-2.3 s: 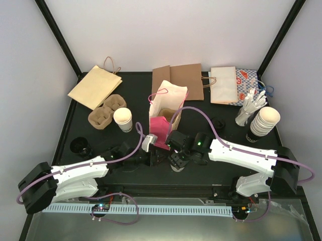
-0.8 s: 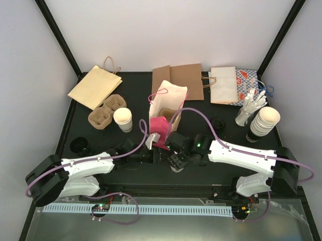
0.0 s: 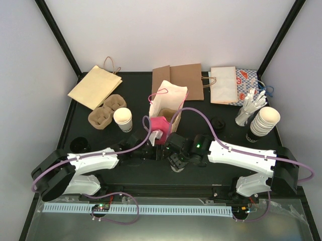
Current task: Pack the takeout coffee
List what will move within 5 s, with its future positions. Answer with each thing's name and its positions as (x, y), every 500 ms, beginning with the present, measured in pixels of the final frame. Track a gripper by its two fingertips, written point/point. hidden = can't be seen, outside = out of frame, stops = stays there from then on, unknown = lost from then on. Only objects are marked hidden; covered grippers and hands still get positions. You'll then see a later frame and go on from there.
robot's left gripper: (167, 153)/(172, 153) (166, 154)/(171, 154) (163, 157)/(167, 157) (162, 157)/(167, 158) (163, 157)/(168, 158) (160, 159)/(167, 160) (162, 158)/(169, 159) (160, 155)/(167, 156) (158, 155)/(165, 157) stops
robot's right gripper: (172, 163)/(183, 154) (171, 164)/(182, 155) (169, 166)/(180, 156) (169, 166)/(180, 156) (169, 166)/(180, 157) (169, 166)/(179, 156) (169, 166)/(179, 156) (169, 166)/(179, 156) (168, 166)/(178, 156) stops

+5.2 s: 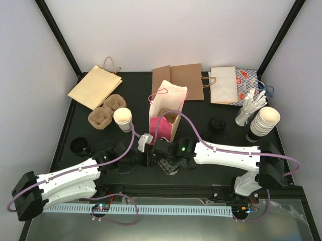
white coffee cup with black lid: (171, 166) (169, 166) (167, 166) (167, 167) (168, 167) (175, 169) (183, 168) (188, 164) (190, 161) (191, 157) (197, 148)
robot's left gripper: (157, 155)/(164, 157) (157, 155)/(164, 157) (156, 155)/(163, 156) (154, 154)/(161, 155) (150, 150)/(158, 152) (146, 145)/(157, 148) (138, 139)/(153, 142) (129, 125)/(146, 128) (138, 123)/(152, 138) (129, 103)/(148, 115) (140, 100)/(160, 107)
robot's right gripper: (165, 167)/(175, 157) (163, 166)/(173, 157) (161, 168)/(170, 158) (161, 168)/(172, 159) (163, 168)/(174, 159) (168, 168)/(179, 159) (178, 167)/(189, 158) (181, 163)/(193, 154) (183, 160)/(195, 151) (184, 157)/(197, 149) (193, 147)/(207, 140)

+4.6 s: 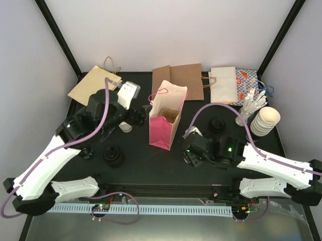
pink and cream paper bag: (166, 116) (166, 116) (165, 116) (167, 119) (170, 121) (169, 123) (167, 125) (167, 126) (168, 128) (171, 131) (173, 135)
white coffee cup with black lid: (191, 156) (199, 145) (203, 129) (202, 118) (201, 107) (189, 115) (185, 121) (184, 127) (179, 133) (173, 138) (176, 135)
brown pulp cup carrier: (167, 122) (167, 122) (166, 122) (167, 124) (167, 126) (166, 128) (165, 129) (164, 129) (164, 128) (166, 130) (169, 134)
robot's left gripper: (131, 97)/(152, 107) (139, 101)/(158, 106) (147, 106)/(154, 108) (154, 107)/(154, 107) (155, 109)/(155, 109) (157, 113)/(157, 113) (156, 114)/(156, 114) (155, 114)/(155, 114) (156, 114)/(156, 114) (160, 116)/(160, 116) (160, 120)/(160, 120)
robot's right gripper: (186, 155)/(199, 147) (195, 143)/(209, 136) (202, 130)/(218, 124) (207, 115)/(225, 109) (205, 109)/(223, 100) (187, 121)/(202, 110) (184, 127)/(197, 115) (188, 134)/(201, 123) (180, 139)/(191, 127) (175, 145)/(182, 130) (176, 144)/(181, 128)

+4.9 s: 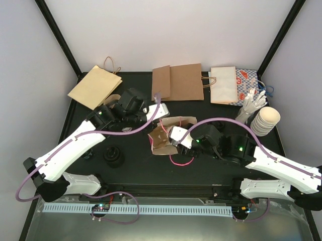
pink and cream paper bag: (173, 135) (173, 137) (172, 143) (173, 148) (173, 151) stops
white coffee cup with black lid: (176, 136) (177, 136) (175, 146) (176, 151) (178, 153) (178, 153) (178, 153) (178, 153) (178, 152) (177, 150) (176, 149)
brown pulp cup carrier: (169, 134) (170, 134) (170, 138) (170, 142) hidden hidden hidden hidden hidden hidden hidden
robot's left gripper: (160, 120)/(160, 121) (160, 120)/(160, 120) (162, 123)/(162, 123) (162, 127)/(166, 139) (143, 109)/(156, 126) (141, 107)/(155, 110) (150, 110)/(162, 111) (159, 114)/(169, 115) (171, 117)/(176, 117) (173, 119)/(178, 119) (173, 120)/(178, 120)
robot's right gripper: (176, 144)/(181, 128) (178, 146)/(180, 130) (177, 158)/(176, 143) (177, 166)/(177, 151) (178, 164)/(179, 149) (179, 164)/(179, 149) (179, 162)/(179, 148) (179, 160)/(179, 146) (179, 159)/(178, 145) stops

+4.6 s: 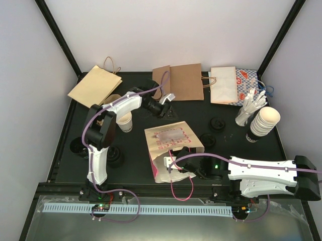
white coffee cup with black lid: (177, 150) (176, 149) (175, 147) (175, 146) (176, 146) (177, 146) (175, 142) (174, 138) stops
robot's left gripper: (173, 119)/(178, 119) (174, 121)/(178, 120) (175, 123)/(178, 123) (175, 125)/(178, 125) stops
robot's right gripper: (177, 157)/(177, 144) (177, 157)/(177, 144) (176, 156)/(176, 143) (174, 155)/(177, 142) (178, 158)/(177, 146) (177, 155)/(176, 143) (177, 153)/(177, 141) (176, 151)/(175, 138) stops

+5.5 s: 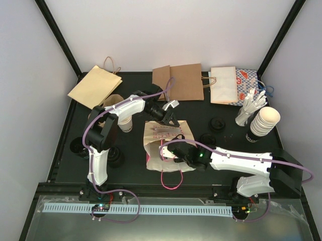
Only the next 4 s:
pink and cream paper bag: (169, 146) (168, 145) (171, 145) (174, 146) (176, 146) stops
white coffee cup with black lid: (172, 136) (172, 134) (174, 134) (177, 133) (178, 133) (179, 135) hidden hidden hidden
robot's right gripper: (176, 150)/(175, 137) (176, 149)/(176, 136) (178, 150)/(178, 137) (180, 152)/(180, 139) (183, 152)/(183, 139) (183, 148)/(183, 135) (182, 146)/(183, 133) (181, 147)/(184, 134) (179, 151)/(181, 137)

